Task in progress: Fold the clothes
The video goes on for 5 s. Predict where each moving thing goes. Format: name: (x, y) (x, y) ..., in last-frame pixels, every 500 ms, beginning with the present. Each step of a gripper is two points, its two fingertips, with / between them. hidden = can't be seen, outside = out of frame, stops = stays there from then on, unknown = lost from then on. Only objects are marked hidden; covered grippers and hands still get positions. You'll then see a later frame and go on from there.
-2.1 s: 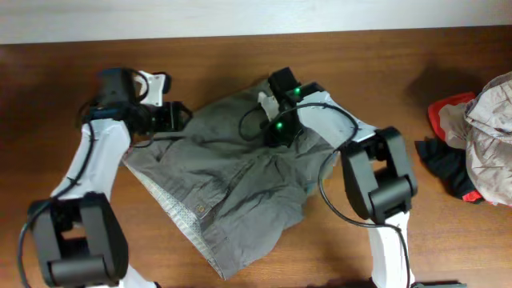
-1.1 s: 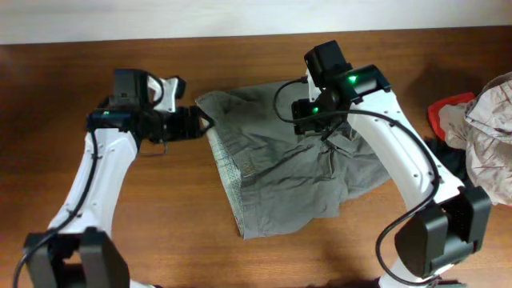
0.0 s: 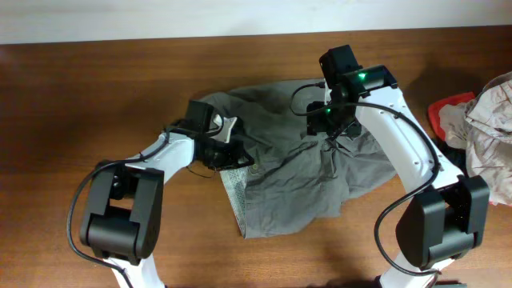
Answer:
grey shorts: (287, 154) (287, 158) (281, 164) (276, 167) (275, 169) (278, 168) (281, 167) (281, 167) (281, 167) (275, 168) (265, 170)
robot's left gripper: (252, 163)/(252, 163) (242, 157)/(242, 157) (213, 167)/(213, 167) (204, 177)/(204, 177) (204, 176)/(204, 176) (204, 174)/(205, 174) (205, 173)/(206, 173) (205, 173)/(205, 173) (204, 173)/(205, 173) (189, 174)/(189, 174) (185, 174)/(186, 174)
robot's right gripper: (310, 130)/(336, 131) (314, 146)/(339, 147) (318, 135)/(341, 137) (332, 95)/(340, 94) (319, 123)/(345, 123) (343, 124)/(344, 124) (353, 77)/(383, 80) (356, 123)/(387, 127) (379, 151)/(380, 151) (396, 145)/(398, 145) (357, 130)/(383, 136)

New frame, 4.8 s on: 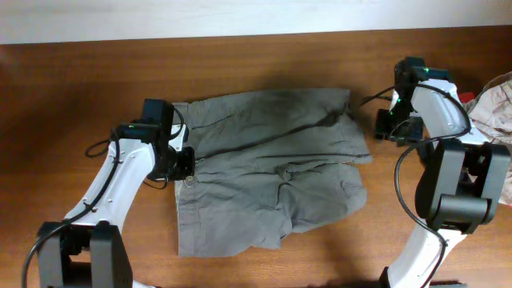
grey shorts: (266, 170) (265, 170) (263, 170) (263, 170) (263, 170) (263, 170) (263, 168) (264, 164) (264, 163) (264, 163) (260, 147)
robot's left gripper: (185, 174)/(186, 174) (185, 174)/(186, 174) (180, 173)/(181, 173) (175, 174)/(180, 174) (162, 159)/(182, 156) (181, 117)/(197, 117) (192, 115)/(196, 115) (167, 101)/(171, 101) (172, 91)/(181, 92) (210, 119)/(210, 119) (208, 91)/(208, 91)
robot's right gripper: (376, 141)/(395, 144) (346, 139)/(363, 142) (362, 144)/(362, 144) (365, 146)/(367, 146) (353, 105)/(372, 109) (335, 93)/(355, 94) (340, 85)/(341, 85) (348, 72)/(349, 72) (361, 97)/(365, 99) (321, 112)/(321, 112) (308, 97)/(309, 97)

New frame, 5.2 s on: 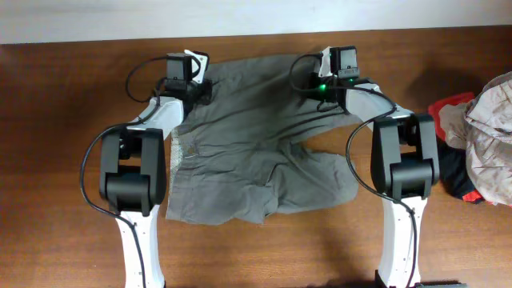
robot's left gripper: (203, 82)/(203, 83) (172, 75)/(189, 77) (187, 100)/(194, 101) (151, 112)/(167, 114) (197, 155)/(211, 158) (207, 171)/(217, 174) (201, 172)/(211, 174) stops
robot's right gripper: (303, 87)/(304, 87) (329, 94)/(343, 99) (349, 106)/(369, 107) (369, 143)/(402, 149) (334, 188)/(364, 199) (322, 194)/(343, 205) (341, 194)/(343, 195) (345, 161)/(375, 170) (320, 194)/(347, 203) (334, 201)/(336, 202) (359, 170)/(365, 171)

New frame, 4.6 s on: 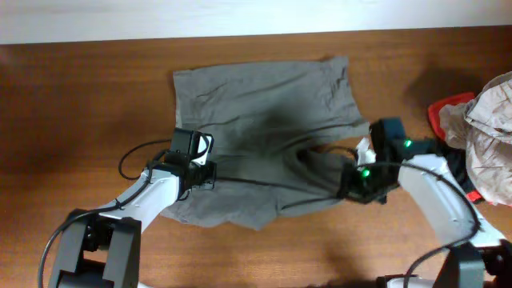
grey shorts: (265, 142) (266, 143) (267, 144) (267, 145) (267, 145) (270, 141) (274, 146) (274, 146) (274, 145) (275, 143) (276, 139)
robot's right gripper: (340, 195)/(341, 195) (361, 167)/(367, 168) (354, 145)/(391, 154) (341, 197)/(376, 208) (323, 199)/(327, 200) (356, 162)/(359, 163) (340, 185)/(377, 190) (345, 214)/(381, 224) (349, 242)/(350, 242) (359, 204)/(359, 204) (387, 199)/(387, 199)

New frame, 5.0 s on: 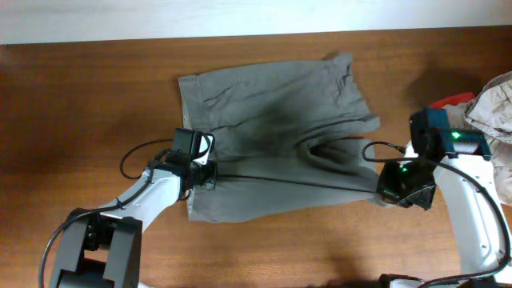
robot's left gripper: (201, 172)/(211, 173) (194, 174)/(213, 176) (176, 167)/(195, 168) (192, 166)/(199, 167) (179, 178)/(186, 179) (163, 188)/(182, 186) (175, 216)/(202, 208) (190, 213)/(192, 212) (176, 175)/(197, 172) (189, 149)/(208, 149) (199, 143)/(205, 143)
robot's right gripper: (387, 199)/(387, 199) (382, 193)/(414, 208) (373, 188)/(400, 202) (358, 211)/(359, 211) (360, 197)/(374, 206) (361, 200)/(388, 216) (357, 209)/(386, 227) (355, 207)/(382, 224) (351, 169)/(379, 184) (346, 168)/(373, 184) (346, 168)/(372, 183)

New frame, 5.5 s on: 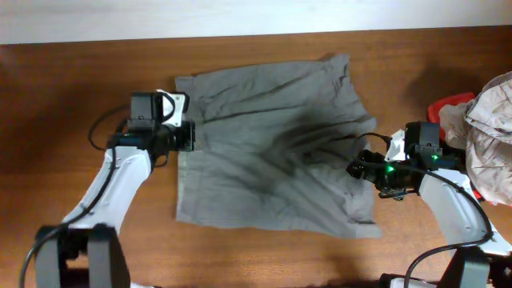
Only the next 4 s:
grey shorts: (272, 146) (264, 147) (256, 147) (252, 149) stops
robot's left gripper: (190, 132)/(190, 132) (171, 134)/(171, 134) (170, 134)/(170, 134) (170, 135)/(170, 135) (152, 141)/(152, 141) (137, 142)/(158, 139) (145, 149)/(166, 147) (146, 172)/(172, 165) (161, 219)/(187, 206)
robot's right gripper: (349, 169)/(375, 184) (352, 170)/(377, 183) (341, 158)/(357, 164) (333, 166)/(334, 167) (349, 163)/(350, 163) (340, 163)/(359, 167) (337, 179)/(354, 184) (346, 199)/(370, 211) (333, 223)/(357, 236)

